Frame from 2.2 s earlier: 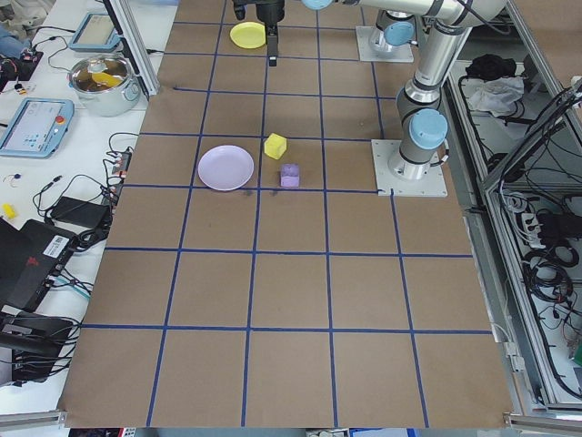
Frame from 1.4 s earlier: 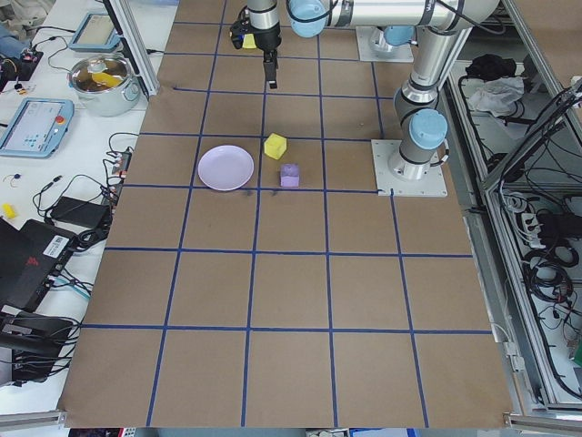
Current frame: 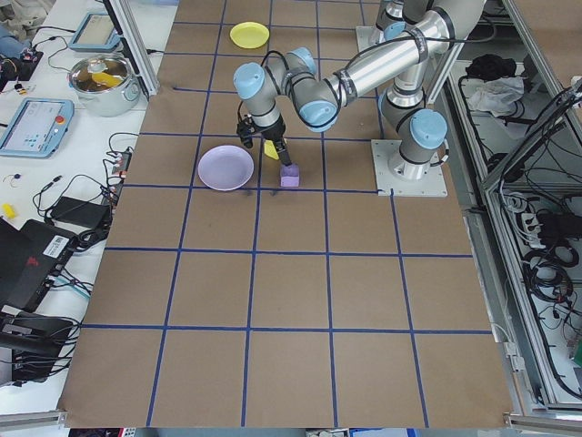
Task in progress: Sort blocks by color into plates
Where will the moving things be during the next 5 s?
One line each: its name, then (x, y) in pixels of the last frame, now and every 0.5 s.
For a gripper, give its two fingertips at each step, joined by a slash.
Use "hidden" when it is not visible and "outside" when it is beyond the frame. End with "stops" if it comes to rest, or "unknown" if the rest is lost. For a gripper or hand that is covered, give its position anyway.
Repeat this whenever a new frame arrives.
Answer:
purple block: (289, 176) (289, 176) (289, 176) (289, 176) (289, 176) (290, 176) (290, 175) (275, 167) (260, 159) (246, 156) (233, 156)
left gripper: (287, 165)/(286, 157) (288, 170)/(288, 161) (289, 176)/(290, 166) (290, 181)/(291, 170) (289, 182)/(291, 171) (288, 183)/(290, 172) (286, 184)/(288, 173) (269, 176)/(272, 166) (253, 168)/(257, 160) (238, 165)/(243, 158) (225, 168)/(230, 161)

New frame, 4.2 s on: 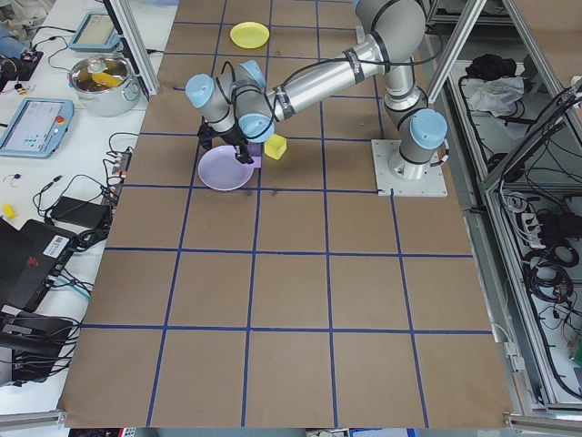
purple block: (253, 156) (240, 156) (228, 156) (221, 162) stops
left gripper: (246, 164)/(250, 157) (233, 167)/(237, 159) (220, 170)/(224, 162) (213, 170)/(217, 161) (217, 163)/(222, 154) (231, 150)/(237, 143) (245, 137)/(252, 131) (258, 142)/(266, 137) (261, 146)/(271, 140) stops

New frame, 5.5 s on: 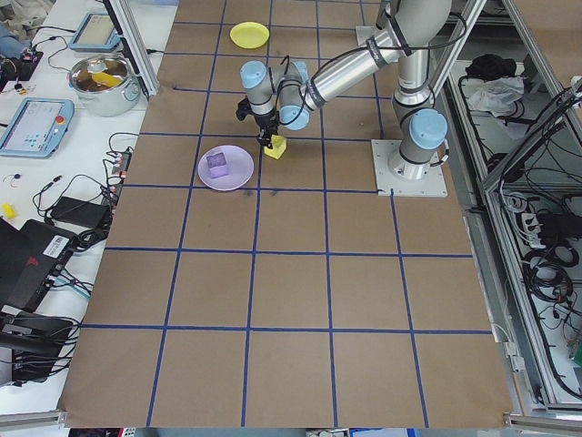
yellow block: (275, 146) (276, 116) (284, 95) (292, 75) (294, 73) (291, 73) (286, 74) stops
left gripper: (266, 147)/(275, 141) (269, 118)/(275, 112) (279, 98)/(282, 91) (288, 77)/(289, 70) (291, 75)/(292, 68) (287, 75)/(288, 68) (277, 79)/(279, 70) (260, 90)/(261, 82) (250, 93)/(250, 86) (254, 78)/(255, 71) (258, 62)/(259, 56)

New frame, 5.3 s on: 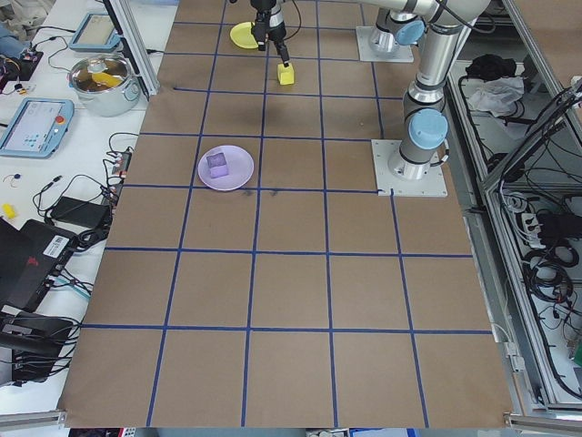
yellow block: (286, 74) (286, 74) (286, 74) (286, 74) (286, 74) (281, 71) (270, 54) (257, 34) (248, 20) (245, 25) (244, 28)
right gripper: (286, 66)/(286, 60) (285, 71)/(285, 64) (284, 75)/(285, 67) (287, 78)/(287, 69) (283, 78)/(284, 69) (278, 75)/(279, 66) (267, 57)/(268, 50) (256, 36)/(257, 29) (247, 22)/(248, 15) stops

